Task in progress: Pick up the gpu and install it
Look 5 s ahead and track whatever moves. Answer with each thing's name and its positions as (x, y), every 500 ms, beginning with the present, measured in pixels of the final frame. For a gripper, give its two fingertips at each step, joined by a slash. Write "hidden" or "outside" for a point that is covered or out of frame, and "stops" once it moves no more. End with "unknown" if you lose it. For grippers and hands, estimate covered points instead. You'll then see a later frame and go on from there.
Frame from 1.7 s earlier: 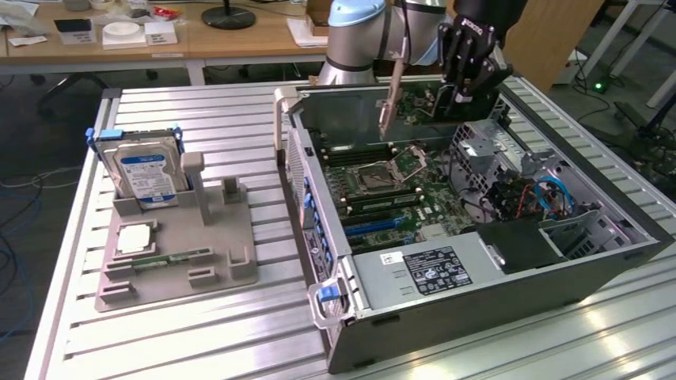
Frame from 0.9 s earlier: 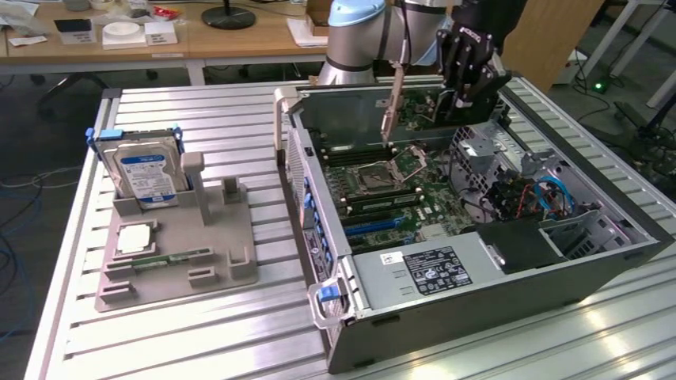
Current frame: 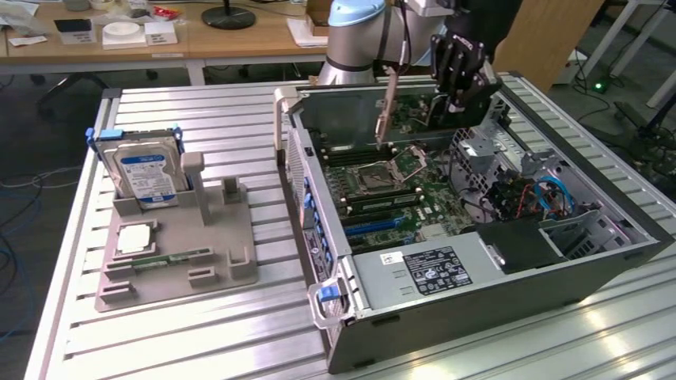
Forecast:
graphics card with metal bracket: (433, 109) (432, 111) (430, 114) (425, 118) (421, 122) (416, 126) (412, 131) (411, 134) (410, 137) (405, 143) (401, 150)
gripper: (439, 116)/(444, 123) (437, 116)/(442, 123) (437, 120)/(442, 128) (427, 125)/(432, 133) (425, 128)/(431, 136) (424, 131)/(429, 139) (417, 135)/(422, 143) (418, 139)/(424, 147) (416, 143)/(422, 152) (409, 148)/(414, 157) (407, 154)/(412, 163)

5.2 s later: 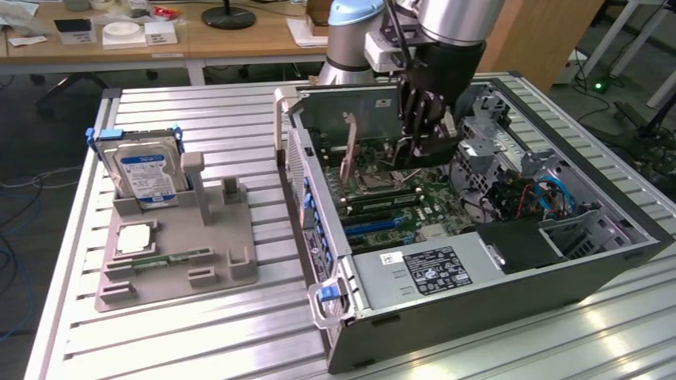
graphics card with metal bracket: (399, 152) (398, 157) (396, 161) (395, 166) (395, 170) (394, 174) (391, 179) (389, 184) (387, 187) (386, 189) (384, 192)
gripper: (406, 156)/(411, 165) (404, 161)/(409, 170) (403, 165)/(407, 174) (402, 170)/(406, 179) (402, 174)/(406, 183) (401, 178)/(405, 187) (398, 183)/(402, 191) (396, 186)/(400, 195) (396, 190)/(400, 199) (394, 192)/(398, 201) (392, 194)/(396, 203)

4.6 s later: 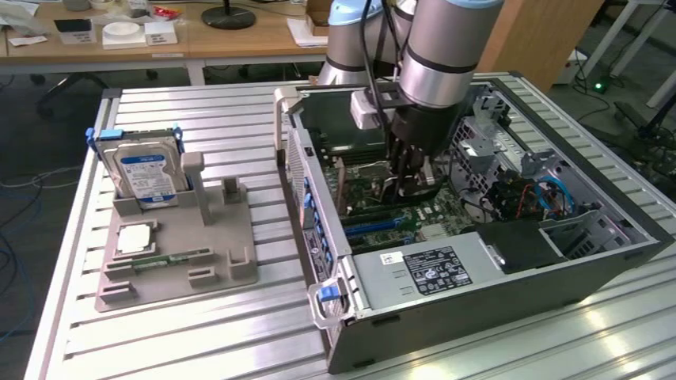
graphics card with metal bracket: (386, 190) (384, 192) (382, 195) (380, 197) (379, 199) (377, 201) (376, 203) stops
gripper: (394, 193)/(398, 202) (392, 195)/(395, 204) (390, 198)/(393, 207) (388, 201)/(392, 210) (387, 203)/(391, 212) (386, 206)/(390, 215) (384, 207)/(388, 216) stops

